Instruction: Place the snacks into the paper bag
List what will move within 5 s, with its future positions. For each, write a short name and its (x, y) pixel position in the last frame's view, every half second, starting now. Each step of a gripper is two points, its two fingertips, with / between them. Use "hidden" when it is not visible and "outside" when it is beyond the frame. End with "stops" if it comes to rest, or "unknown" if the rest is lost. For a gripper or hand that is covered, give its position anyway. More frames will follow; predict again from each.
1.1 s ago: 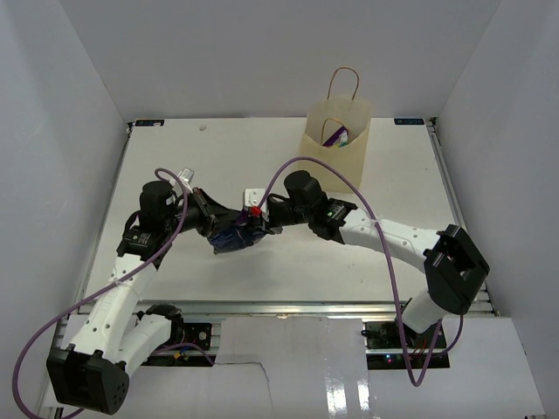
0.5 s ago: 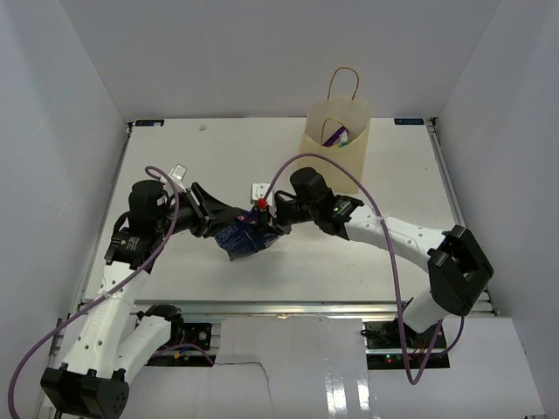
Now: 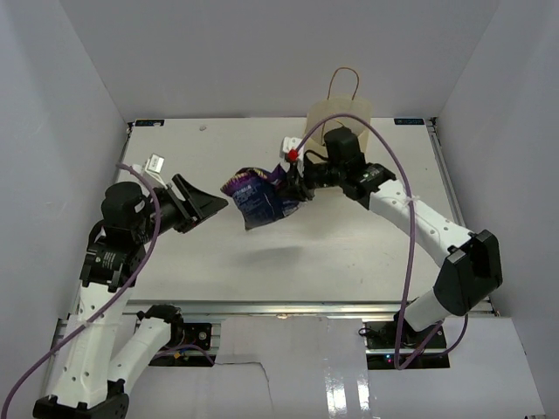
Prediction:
blue and purple snack packet: (261, 197) (293, 113) (340, 67) (345, 78) (347, 88) (342, 92) (331, 90) (329, 107) (334, 125) stops
robot's left gripper: (216, 208)/(227, 200) (201, 215)/(218, 206) (203, 220)/(220, 211) (205, 222)/(222, 213) (206, 224)/(223, 214) (206, 223)/(222, 214) (207, 224)/(223, 214) (208, 227)/(224, 218) (202, 229)/(221, 218) (198, 220)/(218, 213) (196, 219)/(216, 215)
robot's right gripper: (275, 193)/(276, 187) (312, 72)/(315, 65) (355, 71)/(359, 67) (360, 91)/(364, 87) (361, 91)/(365, 86) (360, 97)/(364, 91) (343, 91)/(346, 85) (339, 107)/(342, 101) (359, 100)/(382, 77) (381, 182)/(407, 174) (387, 188)/(415, 180)

